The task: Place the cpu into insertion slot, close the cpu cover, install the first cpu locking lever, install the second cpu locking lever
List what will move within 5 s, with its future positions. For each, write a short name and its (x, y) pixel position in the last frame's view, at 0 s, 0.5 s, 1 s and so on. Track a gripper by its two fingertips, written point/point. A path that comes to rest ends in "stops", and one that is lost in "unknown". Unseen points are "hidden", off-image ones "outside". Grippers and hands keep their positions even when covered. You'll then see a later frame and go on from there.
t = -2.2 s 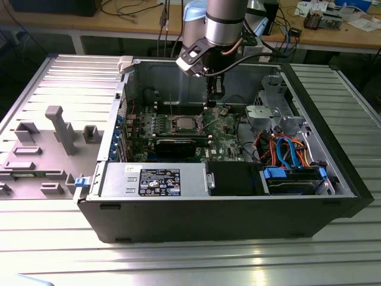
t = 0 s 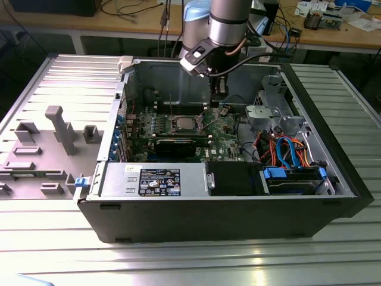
gripper: (213, 106)/(213, 106) (214, 106)/(214, 106) (215, 106)/(215, 106) (216, 106)/(216, 106) (216, 106)/(216, 106) (217, 106)/(217, 106) (219, 107)/(219, 107) (224, 109)/(224, 109) (224, 111)/(224, 110) (222, 111)/(222, 111) (221, 111)/(221, 110)

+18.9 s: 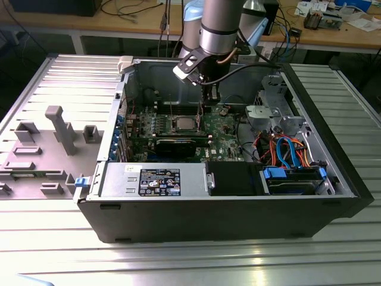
metal CPU socket cover: (199, 114) (194, 115) (188, 119) (186, 123) stops

